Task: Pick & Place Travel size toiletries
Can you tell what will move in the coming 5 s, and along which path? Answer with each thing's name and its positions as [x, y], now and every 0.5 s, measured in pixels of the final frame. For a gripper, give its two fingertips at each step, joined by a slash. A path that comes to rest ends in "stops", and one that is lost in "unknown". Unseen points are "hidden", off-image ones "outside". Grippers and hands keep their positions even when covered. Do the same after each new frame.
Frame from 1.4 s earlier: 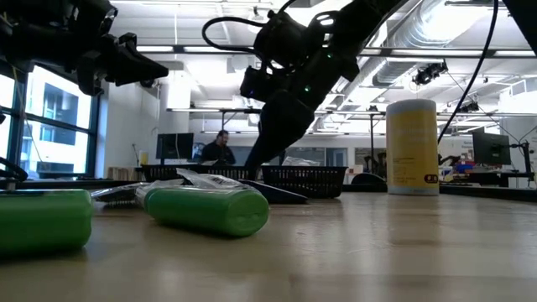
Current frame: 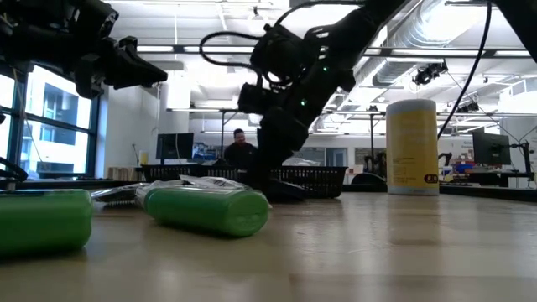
dark flat toiletry pack: [279, 187] [286, 172] [293, 156] [299, 152] [302, 164] [304, 174] stops
robot's right gripper: [241, 181]/[243, 180] [251, 130]/[253, 129] [271, 134]/[274, 134] [277, 157]/[280, 157] [279, 163]/[281, 163] [281, 170]/[284, 169] [281, 168]/[285, 167] [274, 118]/[276, 121] [278, 119]/[278, 119] [272, 113]/[272, 113] [281, 120]/[281, 120]

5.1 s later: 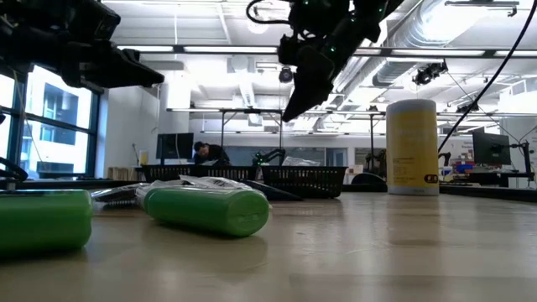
robot's left gripper: [163, 80]/[163, 80] [164, 83]/[164, 83] [165, 98]/[165, 98] [167, 105]/[167, 105] [167, 105]/[167, 105] [176, 82]/[176, 82] [190, 106]/[190, 106] [171, 125]/[171, 125] [167, 131]/[160, 135] [144, 162]/[119, 177] [151, 176]/[130, 195]
robot's right gripper: [282, 120]/[282, 120] [267, 103]/[267, 103] [287, 77]/[287, 77] [336, 65]/[336, 65] [366, 64]/[366, 64] [377, 62]/[377, 62] stops

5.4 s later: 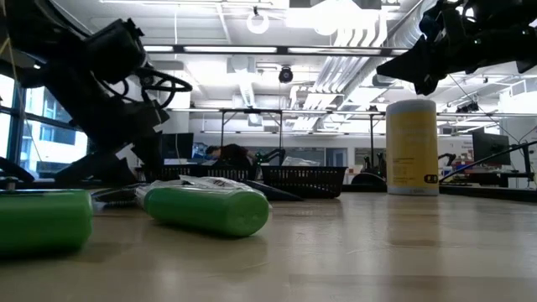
wrapped round blue compact: [149, 188] [149, 188] [149, 188] [149, 188] [163, 181] [186, 162] [195, 141] [195, 137] [192, 138] [188, 140] [186, 145]
robot's left gripper: [165, 182]/[147, 199] [167, 185]/[149, 201] [160, 191]/[152, 198] [154, 196]/[154, 196] [167, 182]/[167, 182] [175, 137]/[175, 137] [189, 113]/[189, 113] [195, 88]/[195, 88] [184, 92]/[184, 92] [173, 120]/[173, 120] [171, 140]/[171, 140]

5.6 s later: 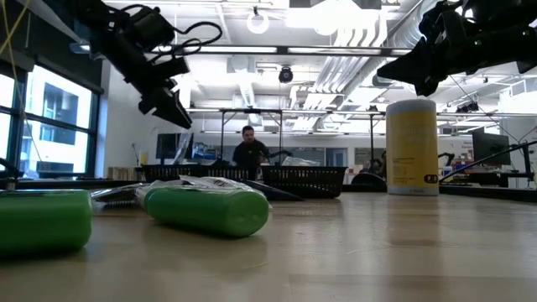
wrapped round blue compact: [182, 151] [190, 155] [199, 159] [204, 161] stops
robot's left gripper: [191, 125]/[189, 129] [194, 122]/[192, 127] [198, 120]/[197, 122] [198, 120]/[198, 121] [198, 120]/[198, 121] [207, 110]/[206, 111] [193, 107]/[191, 108] [184, 91]/[183, 93] [178, 94]/[176, 96] [180, 108]/[180, 108] [158, 114]/[158, 114]
robot's right gripper: [377, 71]/[377, 71] [377, 71]/[377, 71] [377, 71]/[377, 71] [377, 71]/[377, 71] [377, 71]/[377, 71] [377, 75]/[377, 75] [377, 75]/[377, 75] [377, 74]/[377, 74] [377, 78]/[377, 78] [374, 86]/[374, 86] [374, 86]/[374, 86]

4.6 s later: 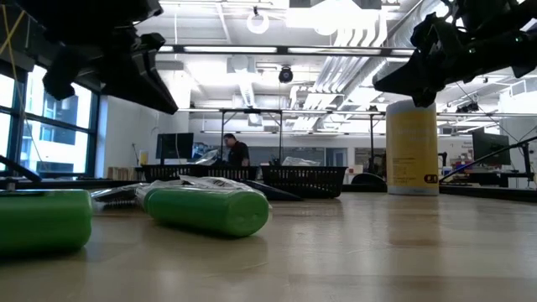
robot's left gripper: [176, 110]/[176, 110] [154, 116]/[154, 116] [122, 144]/[122, 144] [128, 146]/[112, 154] [133, 187]/[110, 205] [131, 192]/[112, 211] [138, 168]/[122, 187] [148, 169]/[135, 186] [133, 184]/[121, 203] [125, 193]/[120, 204] [126, 199]/[126, 199]

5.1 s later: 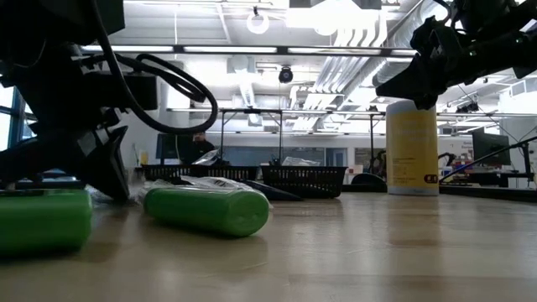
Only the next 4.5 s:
wrapped round folding hairbrush: [116, 191] [134, 163] [152, 134] [147, 150] [124, 198] stops
robot's left gripper: [126, 197]/[126, 198] [131, 153]/[131, 153] [149, 101]/[149, 101] [169, 96]/[169, 96] [190, 108]/[190, 108] [179, 123]/[179, 123] [164, 149]/[164, 149] [158, 153]/[145, 161] [154, 186]/[137, 199] [155, 179]/[141, 194]

